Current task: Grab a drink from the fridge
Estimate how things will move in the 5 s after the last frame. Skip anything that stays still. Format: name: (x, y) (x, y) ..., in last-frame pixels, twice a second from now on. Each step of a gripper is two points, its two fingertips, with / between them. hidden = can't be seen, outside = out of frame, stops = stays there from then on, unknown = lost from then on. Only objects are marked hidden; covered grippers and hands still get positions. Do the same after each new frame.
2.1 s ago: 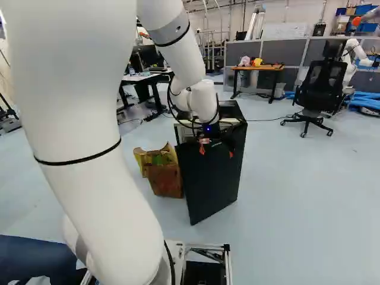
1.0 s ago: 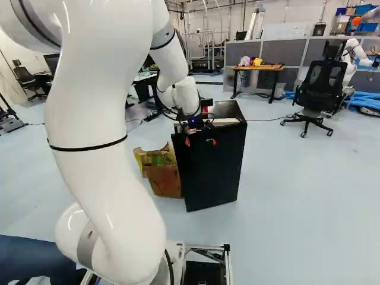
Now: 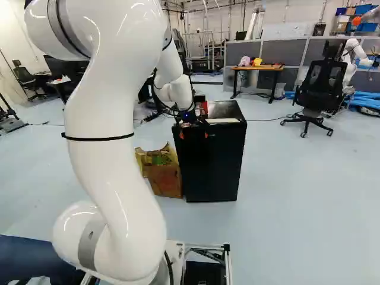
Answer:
robot gripper: (182, 139)/(206, 138) (182, 139)/(206, 138) (182, 138)/(205, 137) (182, 137)/(205, 136) (182, 136)/(206, 135) (183, 135)/(206, 134) (183, 136)/(206, 136) (183, 137)/(206, 137) (183, 134)/(206, 135) (184, 127)/(207, 128) (185, 119)/(208, 120)

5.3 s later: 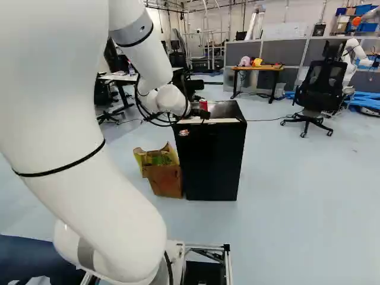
robot gripper: (186, 115)/(208, 116) (188, 108)/(210, 109) (190, 103)/(211, 104) (191, 104)/(212, 105) (193, 105)/(213, 106) (194, 106)/(214, 106) (194, 107)/(214, 107) (195, 105)/(215, 105) (196, 107)/(216, 107) (197, 107)/(213, 107) (198, 107)/(210, 107)

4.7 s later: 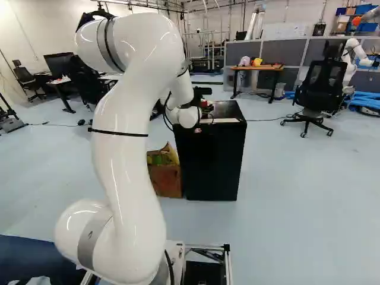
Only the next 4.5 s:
red soda can: (203, 109) (203, 109) (203, 106) (202, 103) (202, 104) (201, 104) (196, 106) (188, 110) (180, 119) (176, 129)
robot gripper: (198, 107)/(211, 107) (198, 107)/(208, 107) (198, 104)/(208, 104) (198, 102)/(208, 102) (197, 102)/(207, 102) (195, 103)/(207, 103) (191, 105)/(202, 105) (182, 109)/(195, 109) (173, 118)/(187, 118) (169, 127)/(183, 127)

